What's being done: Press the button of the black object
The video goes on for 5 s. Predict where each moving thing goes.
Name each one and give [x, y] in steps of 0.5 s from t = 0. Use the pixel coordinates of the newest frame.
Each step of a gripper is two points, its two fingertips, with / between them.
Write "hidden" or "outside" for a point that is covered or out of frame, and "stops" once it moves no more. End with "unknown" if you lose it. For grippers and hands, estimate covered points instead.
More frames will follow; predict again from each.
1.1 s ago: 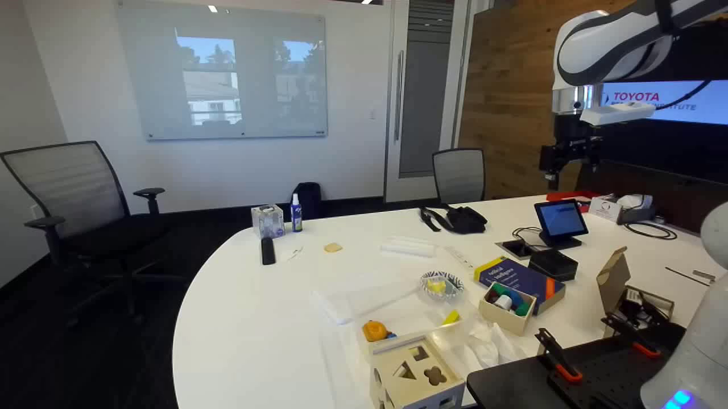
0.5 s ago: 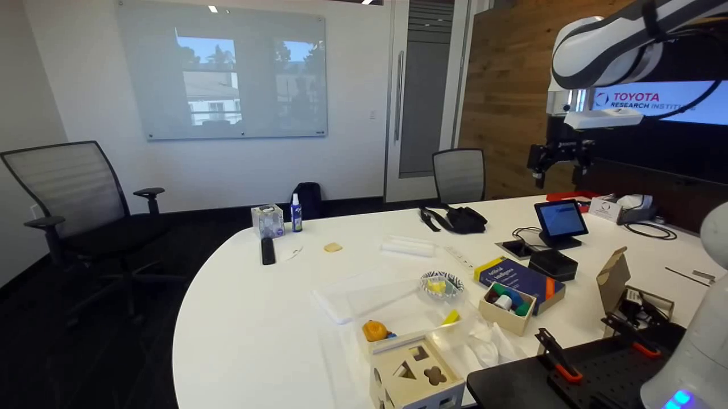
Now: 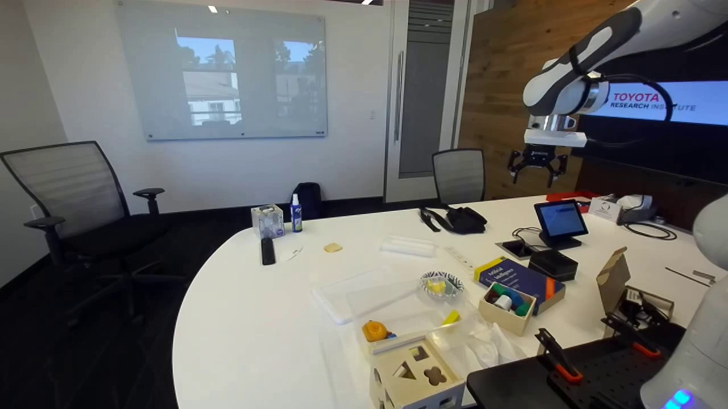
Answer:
gripper: [546, 186]/[515, 183] [546, 200]/[520, 193] [549, 215]/[528, 205] [558, 216]/[543, 203] [554, 223]/[538, 211] [563, 245]/[551, 237] [561, 249]/[559, 248] [555, 253]/[555, 252] [556, 256]/[555, 256] [556, 256]/[556, 256] [557, 241]/[557, 241]

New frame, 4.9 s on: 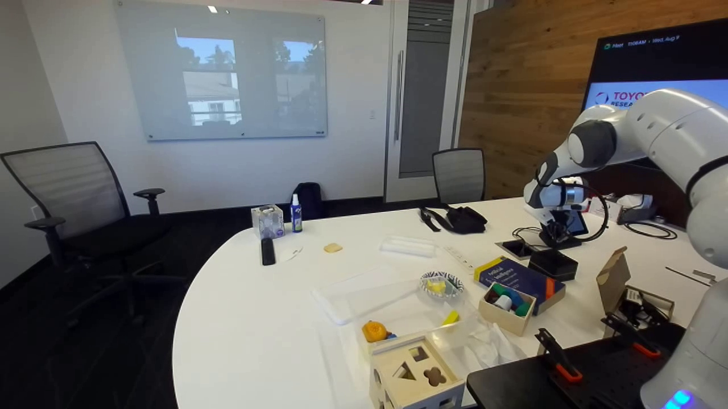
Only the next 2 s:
gripper: [557, 245]/[557, 245] [556, 227]/[549, 224] [562, 225]/[537, 220] [564, 233]/[534, 229] unknown

